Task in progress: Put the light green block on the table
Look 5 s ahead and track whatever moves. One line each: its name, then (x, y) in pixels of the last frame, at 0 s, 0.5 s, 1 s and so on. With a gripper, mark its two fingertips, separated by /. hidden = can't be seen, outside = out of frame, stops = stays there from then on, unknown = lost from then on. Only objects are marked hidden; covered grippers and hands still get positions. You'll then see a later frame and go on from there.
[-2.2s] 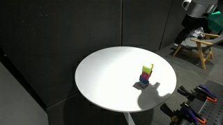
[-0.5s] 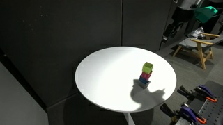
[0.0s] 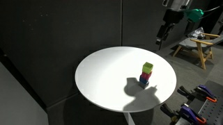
gripper: (164, 41)/(158, 45) (159, 43)/(153, 48) (153, 46)/(148, 52) (151, 51)/(145, 57) (152, 54)/(144, 60) (154, 57)/(146, 63) (152, 60)/(145, 65) (151, 61)/(144, 66) (151, 62)/(145, 68) (152, 64)/(145, 69) (150, 66)/(146, 69)

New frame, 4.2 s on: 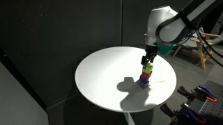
light green block: (148, 68) (148, 67) (147, 67) (147, 66) (151, 61) (154, 56) (158, 53) (160, 53) (158, 57) (157, 63) (157, 64)
gripper: (152, 63)/(145, 68) (151, 65)/(146, 69) (150, 66)/(146, 69) (150, 63)/(146, 66) (153, 58)/(150, 62) (157, 53)/(153, 56) (160, 51)/(156, 53) (163, 51)/(158, 54) (161, 56)/(156, 58) (160, 62)/(155, 64) (160, 63)/(156, 65)

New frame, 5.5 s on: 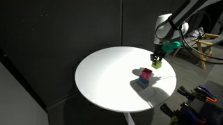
light green block: (156, 64) (156, 64) (156, 64) (155, 64) (155, 66) (154, 68) (154, 69) (154, 71) stops
gripper: (159, 63)/(155, 65) (159, 63)/(155, 65) (159, 63)/(154, 65) (158, 63)/(153, 65) (157, 65)/(153, 67) (157, 66)/(153, 68) (156, 69)/(153, 71) (157, 69)/(153, 72) (158, 67)/(152, 70) (159, 64)/(153, 67) (161, 62)/(155, 65)

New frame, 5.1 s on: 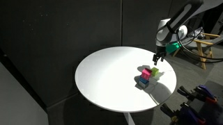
gripper: (162, 62)/(156, 65) (166, 59)/(160, 63) (169, 58)/(163, 61) (170, 53)/(164, 57) (166, 51)/(160, 54) (165, 50)/(159, 54) (169, 49)/(163, 53) (173, 47)/(165, 50) (176, 43)/(168, 46) (185, 38)/(176, 41) (185, 38)/(176, 41)

